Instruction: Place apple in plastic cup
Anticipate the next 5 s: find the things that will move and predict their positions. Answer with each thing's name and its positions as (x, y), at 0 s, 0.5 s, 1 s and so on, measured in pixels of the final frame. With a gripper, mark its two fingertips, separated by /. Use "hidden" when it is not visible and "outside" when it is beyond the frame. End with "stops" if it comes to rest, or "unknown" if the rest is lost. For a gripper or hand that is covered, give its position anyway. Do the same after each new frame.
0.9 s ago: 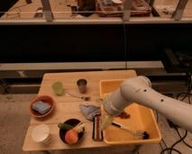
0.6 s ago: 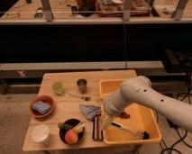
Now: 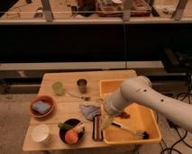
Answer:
robot's right gripper: (100, 126)/(96, 101) (100, 126)/(96, 101) (100, 126)/(96, 101) (98, 128)/(93, 103) (82, 140)/(75, 114) (76, 151)/(68, 126) (75, 152)/(69, 126) (74, 149)/(68, 125) (73, 145)/(68, 125) (72, 143)/(68, 126) (71, 141)/(68, 128)

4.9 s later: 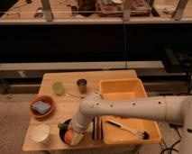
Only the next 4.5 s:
red apple: (71, 137) (71, 136) (70, 131) (68, 123) (58, 103) (55, 88) (52, 81) (54, 79) (56, 80) (56, 82)
robot's right gripper: (72, 142)/(68, 127) (71, 140)/(69, 129) (72, 139)/(69, 128) (70, 127)/(67, 115) (58, 106)/(56, 95) (54, 89)/(54, 80) (53, 82)/(53, 74) (55, 80)/(55, 72) (56, 81)/(56, 73) (56, 83)/(56, 75)

